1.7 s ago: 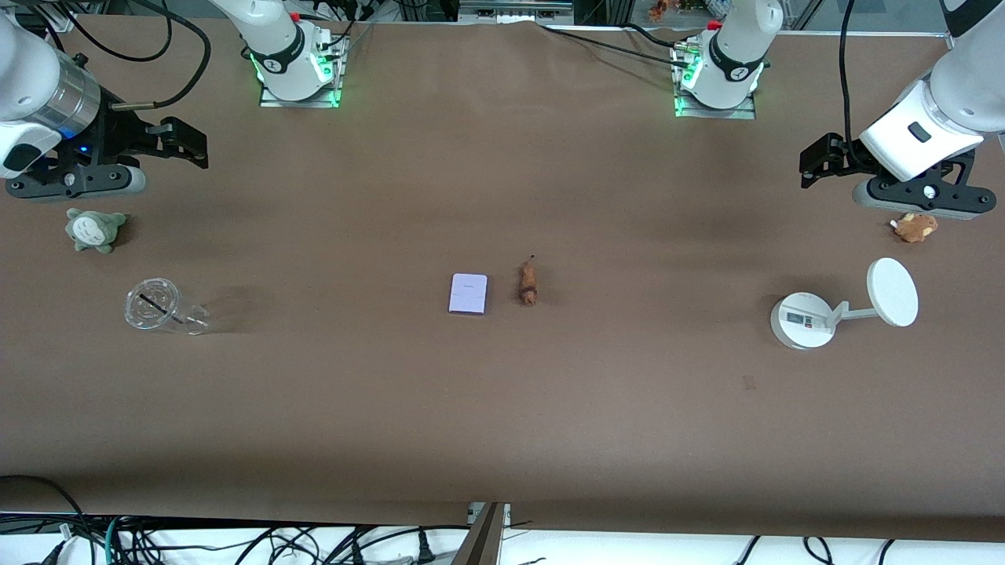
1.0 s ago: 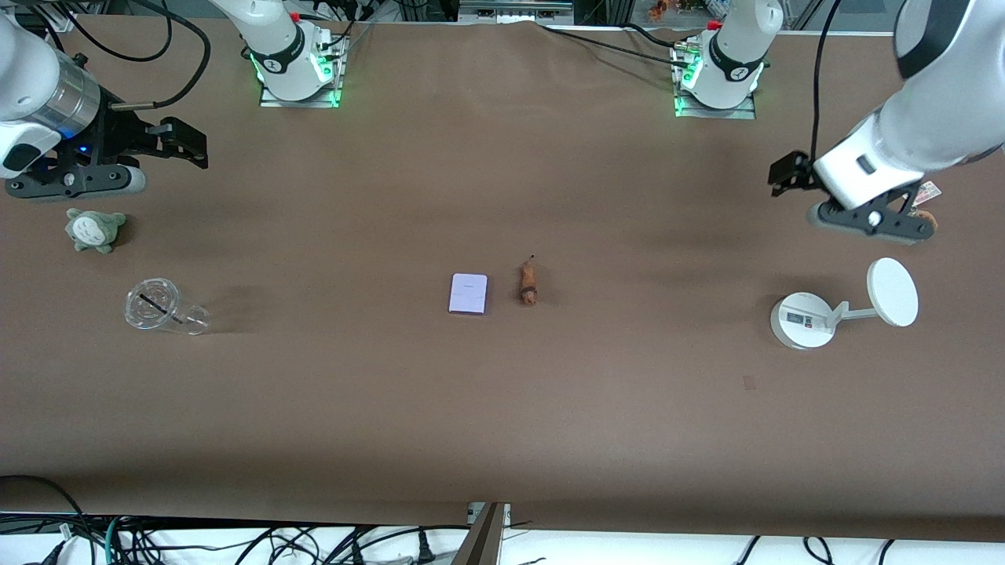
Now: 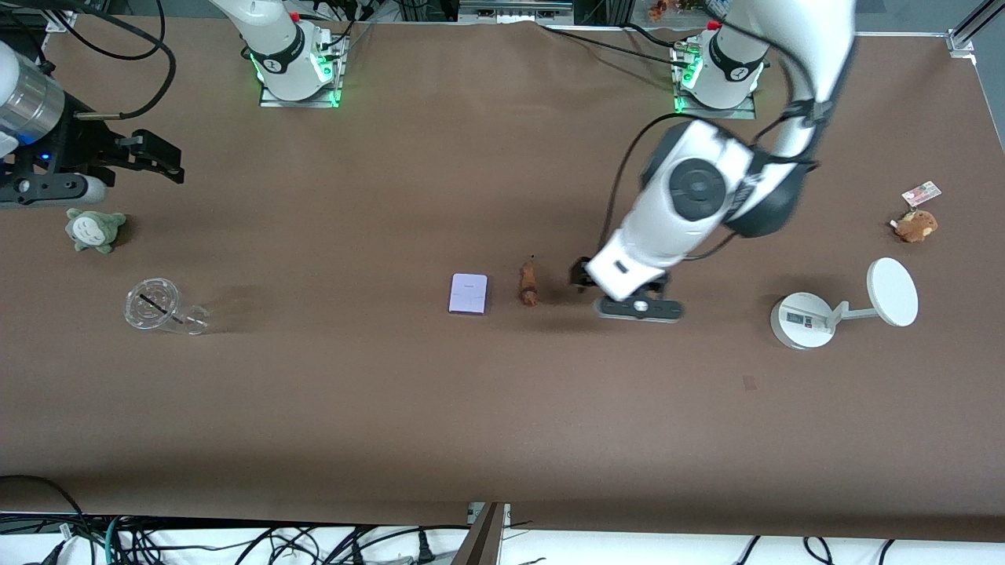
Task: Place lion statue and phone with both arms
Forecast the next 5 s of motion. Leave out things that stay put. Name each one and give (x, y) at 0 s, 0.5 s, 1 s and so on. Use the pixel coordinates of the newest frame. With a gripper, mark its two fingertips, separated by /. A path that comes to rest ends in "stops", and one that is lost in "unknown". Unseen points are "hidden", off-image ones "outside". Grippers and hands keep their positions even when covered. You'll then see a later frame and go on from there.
brown lion statue: (529, 282) hidden hidden hidden hidden hidden hidden (736, 325) stops
robot's left gripper: (581, 287)/(629, 291) (519, 281)/(561, 289) (510, 275)/(551, 284) (516, 281)/(543, 287) (536, 292)/(551, 294) (654, 315)/(671, 315) (717, 327)/(734, 328) (732, 328)/(748, 330) (727, 330)/(770, 336) (780, 305)/(837, 311) (808, 256)/(870, 259)
robot's right gripper: (114, 181)/(178, 179) (128, 203)/(188, 201) (153, 207)/(213, 201) (154, 207)/(214, 201) (155, 206)/(214, 200) (162, 204)/(221, 200) (199, 203)/(257, 203) (278, 221)/(332, 226) (369, 252)/(417, 260) (420, 280)/(465, 287) (445, 290)/(486, 293)

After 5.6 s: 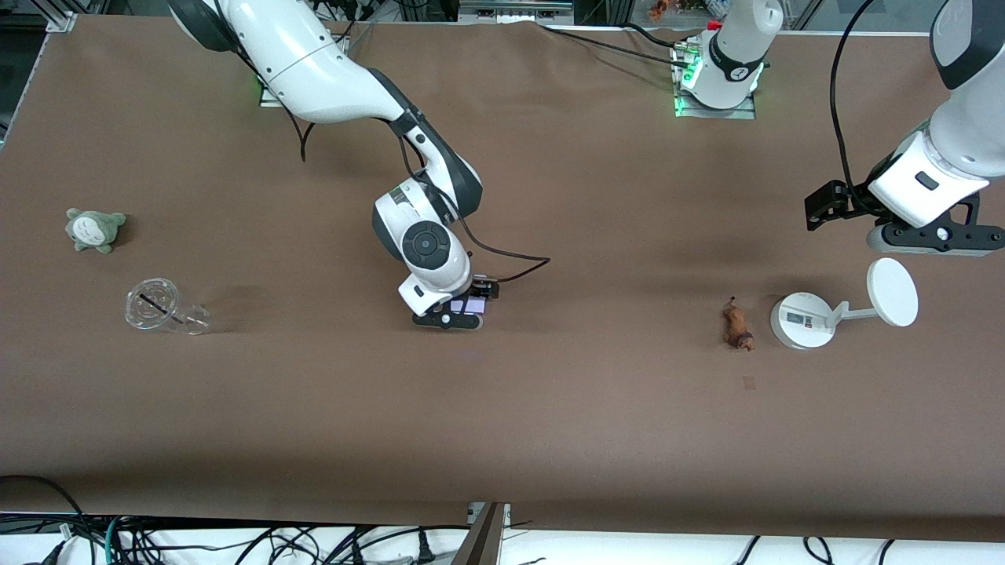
lavender folded phone: (468, 293) (467, 294) (455, 299) (375, 278) (258, 273) (243, 287) (253, 306) (245, 316) stops
robot's right gripper: (444, 293)/(485, 296) (446, 295)/(485, 298) (438, 303)/(473, 305) (349, 283)/(391, 284) (224, 275)/(270, 271) (227, 299)/(267, 294) (230, 316)/(268, 310) (224, 325)/(261, 320) (220, 329)/(256, 324) (222, 329)/(259, 325) (224, 330)/(265, 324)

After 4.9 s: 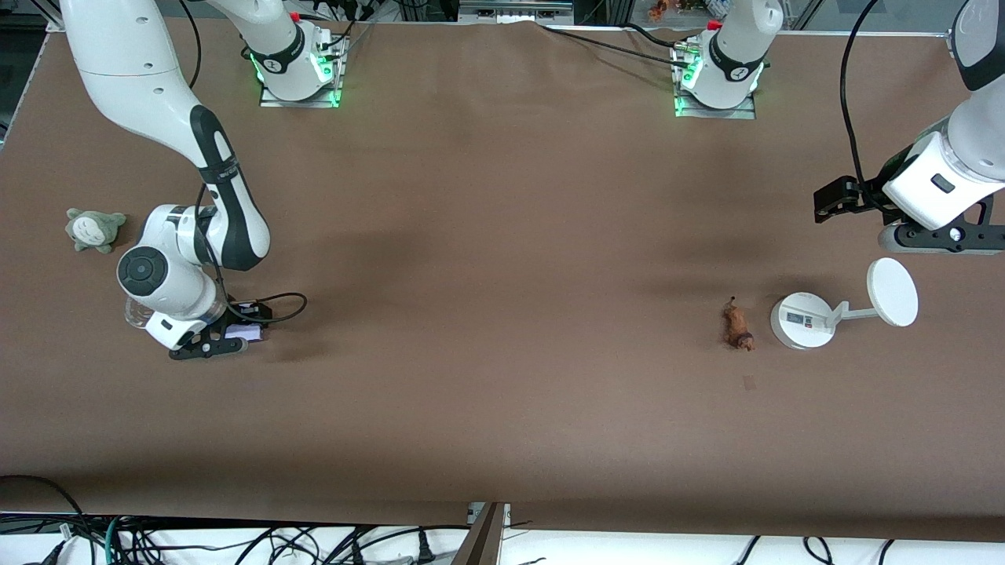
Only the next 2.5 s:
robot's right gripper: (223, 330)/(263, 324) (226, 331)/(269, 325) (201, 310)/(247, 302) (156, 250)/(209, 242) (117, 198)/(176, 192) (134, 195)/(193, 187)

